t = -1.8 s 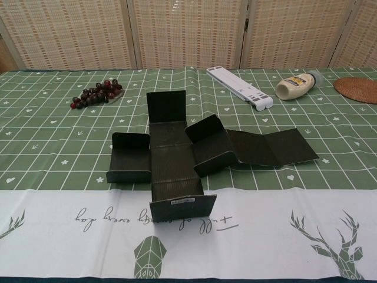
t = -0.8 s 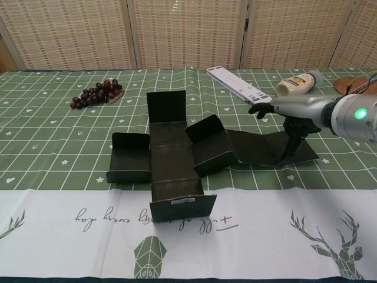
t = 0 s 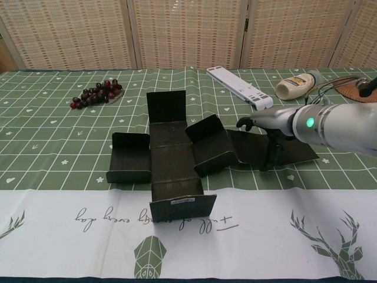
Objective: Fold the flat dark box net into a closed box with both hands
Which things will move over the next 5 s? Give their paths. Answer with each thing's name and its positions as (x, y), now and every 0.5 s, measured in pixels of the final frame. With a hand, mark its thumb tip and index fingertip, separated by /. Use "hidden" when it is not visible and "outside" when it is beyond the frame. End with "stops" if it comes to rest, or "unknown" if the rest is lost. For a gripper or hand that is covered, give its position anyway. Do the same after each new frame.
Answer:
dark cardboard box: (190, 156) (188, 154) (188, 153) (188, 153) (187, 155) (186, 156) (186, 158) (190, 159) (198, 164) (205, 174) (211, 180)
left robot hand: outside outside (13, 145)/(24, 87) (67, 139)/(99, 79) (90, 148)/(123, 95) (98, 155)/(133, 103) (105, 162)/(141, 109) (116, 166)/(151, 107) (140, 168)/(170, 99) (163, 184)/(186, 114) (173, 197)/(193, 127)
right robot hand: (262, 170)/(237, 126) (256, 166)/(233, 130) (256, 165)/(234, 127) (256, 165)/(233, 126) (254, 166)/(231, 127) (253, 168)/(231, 128) (253, 169)/(230, 129) (250, 168)/(228, 129) (246, 163)/(222, 127) (243, 156)/(209, 125) (247, 154)/(206, 126)

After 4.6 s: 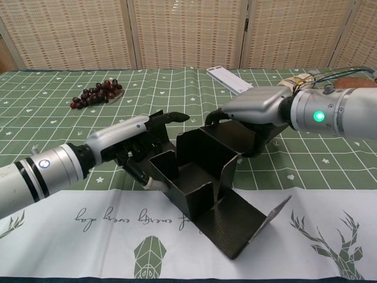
dark cardboard box: (206, 176) (212, 181) (219, 185) (222, 184) (220, 184) (216, 180) (208, 171) (191, 156) (167, 132) (150, 108) (141, 95)
left robot hand: (167, 188)/(189, 118) (174, 200)/(194, 130) (181, 209)/(196, 139) (184, 214)/(193, 146) (184, 215)/(191, 151) (180, 208)/(188, 147) (173, 195)/(180, 138) (162, 182)/(167, 128) (139, 153)/(140, 110) (125, 120)/(127, 89) (118, 100)/(117, 76)
right robot hand: (243, 155)/(207, 125) (247, 154)/(206, 126) (251, 152)/(204, 127) (249, 148)/(199, 126) (244, 144)/(185, 116) (240, 141)/(170, 100) (231, 141)/(170, 93) (223, 137)/(173, 78) (257, 107)/(215, 31) (275, 117)/(235, 29) (245, 124)/(211, 34)

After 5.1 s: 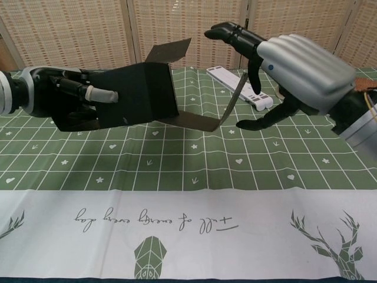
dark cardboard box: (140, 93) (130, 89) (130, 88) (134, 100) (133, 110) (140, 124) (150, 138) (155, 147) (157, 152) (160, 153) (161, 154)
left robot hand: (117, 97)/(115, 74) (109, 91)/(108, 70) (107, 89)/(106, 69) (110, 116)/(116, 83) (113, 130)/(119, 92) (121, 146)/(129, 102) (131, 164)/(140, 113) (135, 179)/(148, 121) (137, 187)/(153, 124) (139, 189)/(151, 125) (140, 189)/(151, 125)
right robot hand: (237, 124)/(205, 34) (221, 128)/(190, 33) (202, 125)/(173, 32) (196, 119)/(159, 25) (193, 119)/(153, 32) (188, 135)/(144, 59) (183, 154)/(137, 92) (182, 168)/(133, 116) (183, 174)/(134, 127) (187, 171)/(145, 135) (189, 175)/(156, 148)

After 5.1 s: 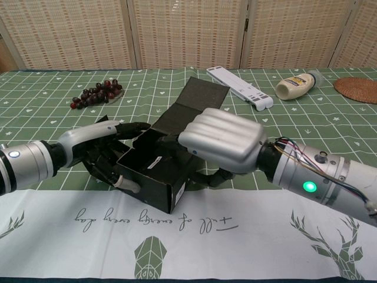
left robot hand: (140, 189)/(151, 126) (140, 190)/(151, 127) (143, 190)/(152, 131) (143, 190)/(153, 131) (145, 189)/(155, 133) (143, 186)/(156, 130) (129, 175)/(143, 113) (102, 163)/(116, 94) (82, 163)/(97, 92) (78, 165)/(92, 94) (74, 165)/(90, 93)
right robot hand: (190, 176)/(158, 151) (189, 178)/(160, 155) (191, 183)/(162, 160) (191, 186)/(164, 167) (192, 185)/(173, 171) (198, 176)/(164, 152) (227, 158)/(183, 125) (248, 153)/(210, 119) (227, 152)/(195, 123) (202, 144)/(178, 107) (215, 177)/(199, 118)

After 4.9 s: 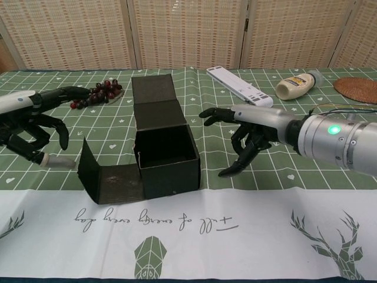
dark cardboard box: (156, 153) (155, 153) (150, 154) (153, 131) (178, 83) (170, 79) (158, 94) (151, 108) (150, 125) (151, 136) (149, 141)
left robot hand: (75, 165)/(91, 93) (69, 164)/(84, 93) (61, 159)/(73, 90) (36, 124)/(34, 50) (18, 99)/(0, 18) (60, 95)/(44, 0) (99, 99)/(88, 0) (111, 114)/(119, 9) (115, 139)/(135, 76) (123, 158)/(145, 121) (122, 168)/(143, 143)
right robot hand: (219, 175)/(200, 116) (202, 182)/(195, 126) (178, 186)/(178, 128) (175, 159)/(186, 112) (196, 115)/(217, 84) (187, 114)/(213, 84) (168, 131)/(192, 91) (160, 146)/(180, 101) (159, 162)/(176, 115) (160, 171)/(175, 124) (161, 173)/(172, 124)

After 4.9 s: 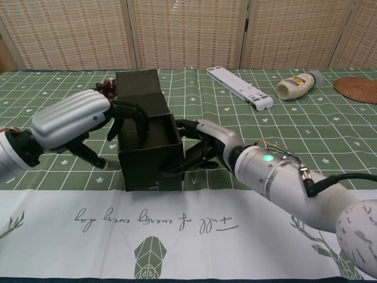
dark cardboard box: (149, 141) (147, 143) (150, 149) (152, 155) (152, 159) (151, 160) (150, 159) (155, 152) (150, 150) (144, 150) (145, 154)
left robot hand: (123, 166)/(143, 140) (122, 175)/(141, 152) (124, 182)/(140, 157) (126, 189)/(140, 163) (129, 195)/(143, 170) (130, 198)/(145, 173) (129, 197)/(147, 170) (120, 185)/(145, 148) (97, 173)/(122, 124) (76, 166)/(99, 106) (77, 187)/(101, 110)
right robot hand: (161, 172)/(173, 124) (160, 176)/(170, 126) (164, 183)/(172, 132) (168, 189)/(175, 137) (168, 194)/(174, 140) (167, 196)/(174, 141) (165, 195)/(172, 140) (169, 186)/(178, 134) (165, 183)/(175, 130) (163, 183)/(171, 131) (180, 162)/(183, 105)

